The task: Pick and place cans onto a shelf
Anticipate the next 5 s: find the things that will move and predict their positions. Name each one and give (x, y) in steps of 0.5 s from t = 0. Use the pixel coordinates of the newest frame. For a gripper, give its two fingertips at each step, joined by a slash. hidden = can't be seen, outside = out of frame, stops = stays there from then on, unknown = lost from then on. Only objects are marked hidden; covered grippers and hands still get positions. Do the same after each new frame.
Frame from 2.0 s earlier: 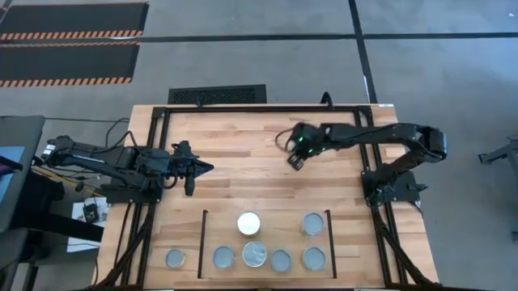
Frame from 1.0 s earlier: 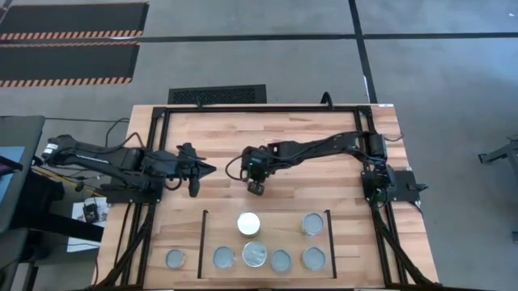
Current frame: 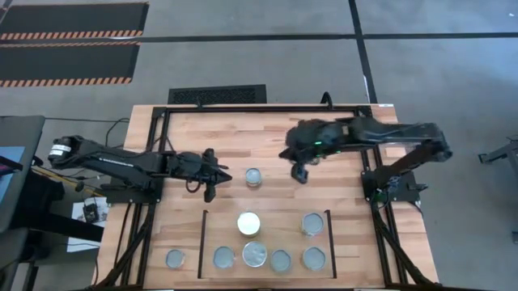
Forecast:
green-labelled tin can: (253, 178) (253, 178) (254, 177) (250, 175) (236, 175) (226, 190) (222, 211) (222, 224) stops
robot's left gripper: (231, 178)/(231, 178) (245, 182)/(245, 186) (255, 178)/(254, 184) (254, 178)/(254, 179) (240, 175)/(240, 175) (219, 197)/(219, 197) (217, 219)/(217, 219) (218, 233)/(218, 233) (221, 235)/(221, 235) (225, 232)/(225, 232) (218, 233)/(218, 233)
robot's right gripper: (278, 157)/(278, 157) (291, 154)/(291, 154) (289, 157)/(290, 156) (290, 156)/(290, 156) (290, 156)/(290, 155) (289, 155)/(290, 154) (290, 156)/(290, 155) (290, 160)/(290, 159) stops

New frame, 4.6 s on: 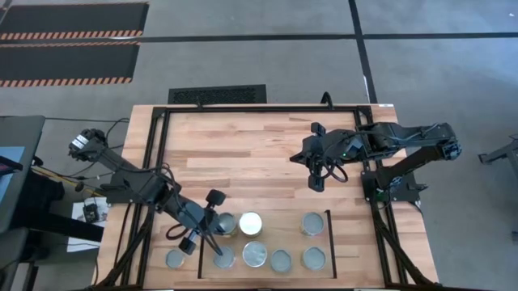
orange-labelled tin can: (176, 259) (176, 259) (176, 259) (176, 259) (176, 259) (176, 259) (176, 258) (176, 256) (176, 255) (174, 241) (175, 239)
robot's left gripper: (224, 233)/(224, 233) (217, 232)/(217, 232) (218, 231)/(217, 234) (217, 226)/(215, 229) (173, 254)/(173, 254) (175, 261)/(175, 262) (177, 268)/(176, 277) (179, 266)/(179, 271) (178, 264)/(178, 270) (178, 260)/(178, 264) (179, 242)/(180, 250)

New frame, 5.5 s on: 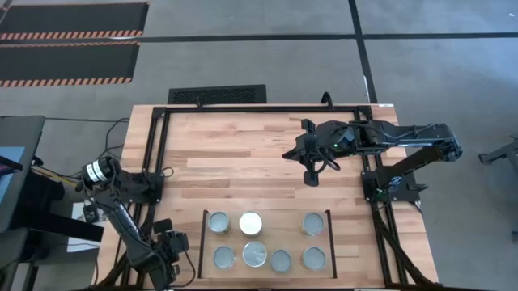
orange-labelled tin can: (171, 239) (178, 209) (191, 183) (229, 172) (258, 170) (268, 178) (268, 181) stops
robot's left gripper: (176, 242)/(178, 250) (176, 239)/(177, 240) (191, 181)/(191, 181) (241, 154)/(241, 154) (261, 175)/(261, 175) (271, 181)/(271, 182) (269, 169)/(270, 171) (236, 156)/(236, 156) (219, 153)/(219, 153) stops
robot's right gripper: (282, 158)/(282, 157) (282, 158)/(282, 157) (282, 158)/(282, 157) (285, 158)/(285, 158) (301, 158)/(301, 158) (303, 159)/(303, 159) (307, 159)/(307, 159) (297, 160)/(297, 160) (277, 163)/(277, 162) (271, 186)/(270, 177) (268, 190)/(267, 184)

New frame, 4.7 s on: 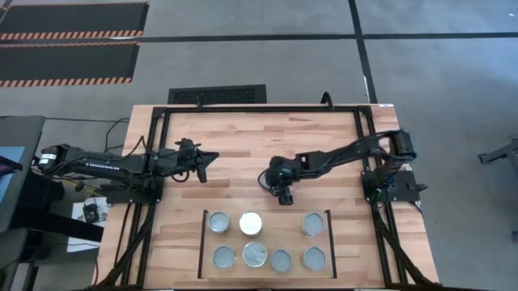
orange-labelled tin can: (269, 182) (274, 184) (280, 185) (282, 201) (280, 227) (281, 229) stops
robot's left gripper: (219, 154)/(219, 154) (218, 154)/(218, 154) (217, 154)/(217, 154) (217, 155)/(217, 155) (217, 155)/(217, 155) (218, 156)/(218, 156) (218, 161)/(218, 162) (208, 155)/(208, 155) (203, 152)/(203, 152) (197, 152)/(197, 152) (196, 151)/(196, 151)
robot's right gripper: (269, 191)/(268, 182) (270, 185)/(270, 184) (280, 181)/(280, 181) (286, 220)/(285, 219) (281, 238)/(281, 237) (281, 243)/(280, 237) (275, 223)/(274, 220) (259, 163)/(259, 162) (253, 145)/(253, 145) (280, 138)/(280, 138) (306, 142)/(306, 142)

